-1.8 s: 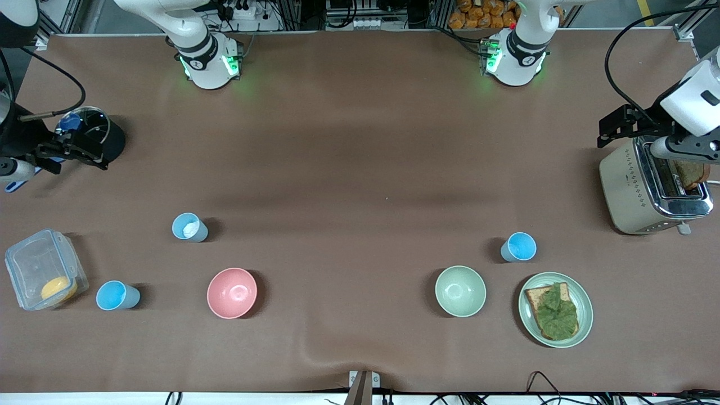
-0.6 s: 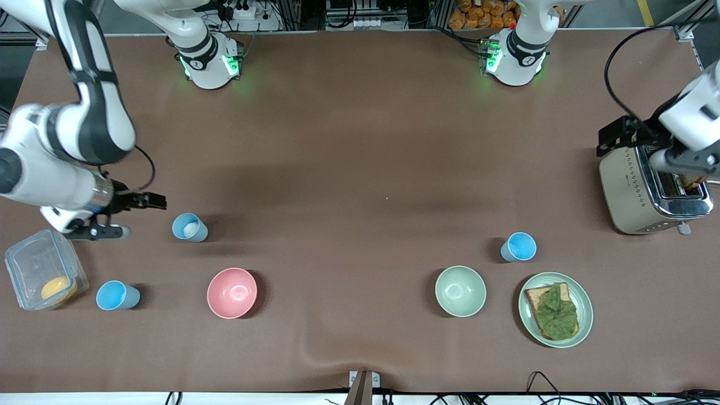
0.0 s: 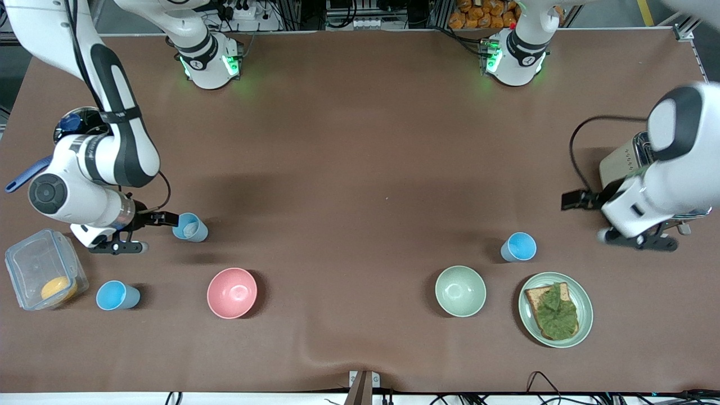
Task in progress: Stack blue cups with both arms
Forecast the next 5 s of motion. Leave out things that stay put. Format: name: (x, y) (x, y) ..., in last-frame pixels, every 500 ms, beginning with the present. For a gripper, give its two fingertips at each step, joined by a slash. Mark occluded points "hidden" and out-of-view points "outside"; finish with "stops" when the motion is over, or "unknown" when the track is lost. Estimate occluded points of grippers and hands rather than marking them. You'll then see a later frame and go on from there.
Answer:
pale blue cup: (189, 227) (189, 228) (192, 230) (231, 226) (295, 199) (343, 181) (370, 178) (378, 180) stops
bright blue cup: (519, 247) (519, 247) (519, 247) (519, 247) (519, 246) (527, 245) (533, 243) (527, 238) (514, 232) (464, 211) (409, 189)
robot's left gripper: (563, 208)/(601, 213) (544, 232)/(579, 236) (528, 238)/(559, 241) (521, 244)/(551, 247) (523, 247)/(540, 248) (536, 249)/(537, 249) (549, 244)/(550, 244) (541, 240)/(543, 240) (528, 234)/(529, 234) (472, 212)/(473, 211) (410, 181)/(411, 181)
robot's right gripper: (144, 224)/(175, 224) (159, 229)/(181, 229) (176, 231)/(177, 231) (219, 230)/(220, 230) (284, 204)/(285, 204) (332, 182)/(333, 182) (359, 180)/(360, 180) (363, 184)/(369, 182) (353, 190)/(381, 184) (290, 182)/(327, 181) (189, 163)/(230, 167)

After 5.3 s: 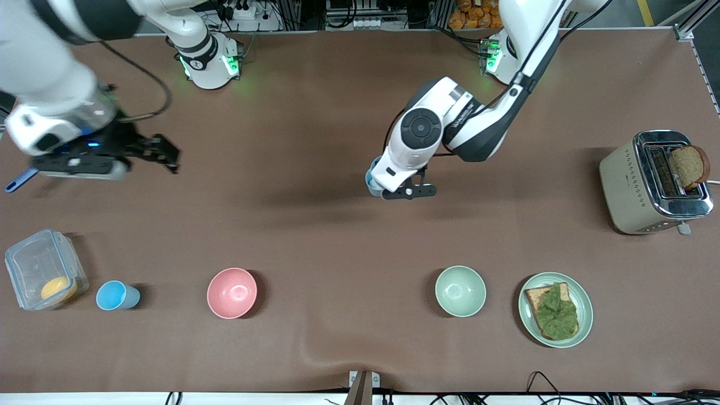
robot's left gripper: (396, 172)/(397, 172) (390, 172)/(391, 172) (386, 173)/(393, 173) (385, 192)/(415, 188) (473, 231)/(509, 220) (554, 218)/(594, 210) (581, 175)/(625, 171) (595, 143)/(643, 143) stops
robot's right gripper: (130, 168)/(173, 170) (85, 169)/(130, 169) (79, 170)/(124, 170) (63, 170)/(107, 170) (57, 169)/(101, 169) (55, 159)/(99, 159) (55, 159)/(99, 158) (53, 159)/(97, 158) stops

